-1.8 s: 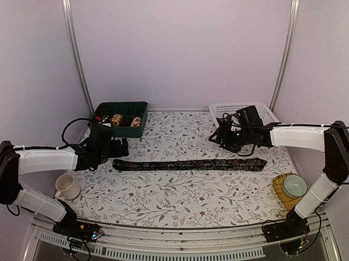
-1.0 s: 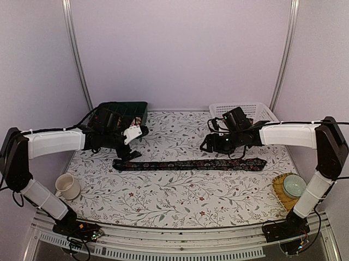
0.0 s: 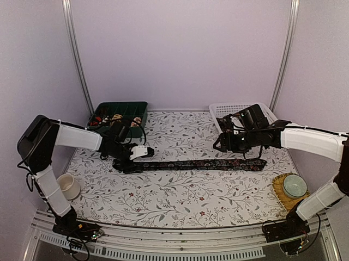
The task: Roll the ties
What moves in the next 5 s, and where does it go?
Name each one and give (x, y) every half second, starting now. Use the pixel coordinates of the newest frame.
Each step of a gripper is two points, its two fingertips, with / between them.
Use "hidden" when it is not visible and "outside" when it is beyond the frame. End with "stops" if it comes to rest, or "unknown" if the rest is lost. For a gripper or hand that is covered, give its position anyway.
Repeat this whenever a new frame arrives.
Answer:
robot's left gripper: (141, 157)/(141, 172) (141, 161)/(142, 169) (142, 163)/(143, 168) (143, 166)/(143, 166) (142, 163)/(143, 172) (124, 139)/(134, 147) (106, 156)/(119, 154) (108, 157)/(118, 153) (113, 164)/(119, 160) (115, 165)/(116, 164) (115, 165)/(116, 165)
robot's right gripper: (214, 146)/(227, 147) (214, 146)/(228, 147) (215, 145)/(228, 147) (215, 144)/(228, 146) (214, 143)/(227, 145) (196, 135)/(207, 138) (166, 148)/(175, 152) (167, 156)/(177, 160) (169, 159)/(179, 163) stops

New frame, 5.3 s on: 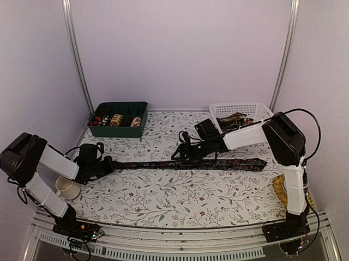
robot's left gripper: (116, 165)/(116, 165) (117, 165)/(117, 165) (117, 163)/(118, 163) (118, 162)/(118, 162) (118, 162)/(118, 162) (116, 164)/(116, 164) (115, 165)/(116, 165) (115, 164)/(115, 164) (108, 165)/(115, 161) (114, 164)/(119, 160) (119, 163)/(119, 163)
robot's right gripper: (174, 159)/(184, 162) (186, 157)/(196, 162) (199, 157)/(210, 162) (212, 155)/(224, 161) (229, 152)/(243, 159) (234, 156)/(249, 162) (238, 156)/(253, 163) (233, 136)/(248, 143) (199, 134)/(214, 139) (197, 134)/(212, 138) (187, 136)/(202, 140)

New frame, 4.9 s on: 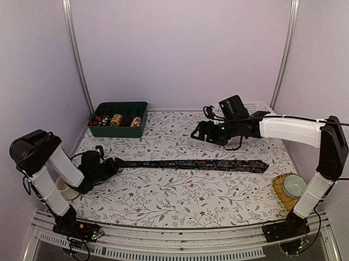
robot's left gripper: (119, 164)/(119, 164) (124, 159)/(124, 159) (125, 164)/(125, 164) (123, 174)/(131, 174) (102, 162)/(121, 156) (101, 163)/(118, 156) (100, 161)/(117, 153) (100, 161)/(116, 153) (100, 162)/(116, 154) (100, 163)/(116, 154) (105, 168)/(120, 159)
robot's right gripper: (191, 136)/(206, 140) (156, 136)/(168, 142) (144, 146)/(155, 155) (156, 163)/(168, 166) (152, 168)/(160, 153) (147, 175)/(145, 157) (149, 178)/(148, 165) (146, 178)/(146, 173) (146, 176)/(146, 175) (145, 180)/(145, 172) (145, 183)/(147, 172)

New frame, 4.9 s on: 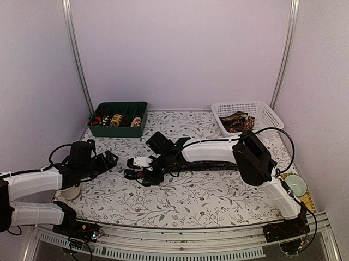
robot's left gripper: (103, 167)/(118, 158) (117, 172)/(131, 164) (126, 173)/(138, 165) (128, 175)/(137, 167) (130, 175)/(133, 172) (128, 172)/(128, 172) (132, 171)/(132, 171) (133, 169)/(134, 169) (131, 169)/(137, 170) (129, 166)/(142, 168) (114, 162)/(130, 158)
robot's right gripper: (144, 184)/(145, 173) (158, 158)/(165, 156) (155, 145)/(161, 146) (154, 148)/(160, 150) (150, 159)/(157, 160) (147, 157)/(154, 158) (143, 152)/(149, 157) (147, 158)/(153, 166) (149, 163)/(155, 170) stops

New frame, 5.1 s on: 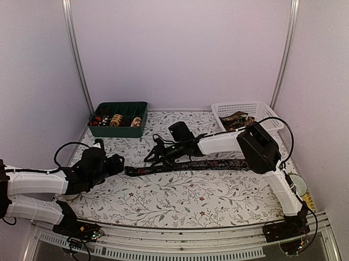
dark floral tie: (205, 165) (205, 165) (206, 165) (207, 165) (208, 165) (208, 165) (208, 165) (211, 164) stops
robot's left gripper: (111, 164)/(123, 159) (115, 173)/(120, 170) (124, 172)/(127, 169) (129, 169)/(132, 167) (134, 169)/(138, 166) (132, 170)/(136, 168) (132, 170)/(137, 167) (131, 172)/(137, 168) (131, 171)/(137, 166) (134, 171)/(139, 167) (138, 172)/(141, 166)
robot's right gripper: (144, 162)/(151, 167) (133, 157)/(138, 163) (135, 166)/(141, 172) (133, 164)/(140, 172) (134, 167)/(140, 173) (136, 166)/(142, 173) (137, 168)/(142, 173) (140, 169)/(142, 170) (146, 164)/(147, 165) stops

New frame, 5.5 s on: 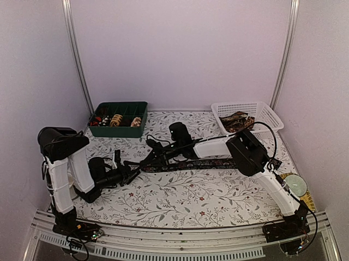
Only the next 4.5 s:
robot's right gripper: (143, 164)/(143, 165) (142, 167)/(142, 167) (144, 169)/(145, 170) (144, 169)/(145, 170) (144, 169)/(145, 170) (145, 170)/(145, 170) (145, 171)/(146, 171) (146, 170)/(146, 171) (145, 168)/(147, 171) (147, 165)/(152, 170)

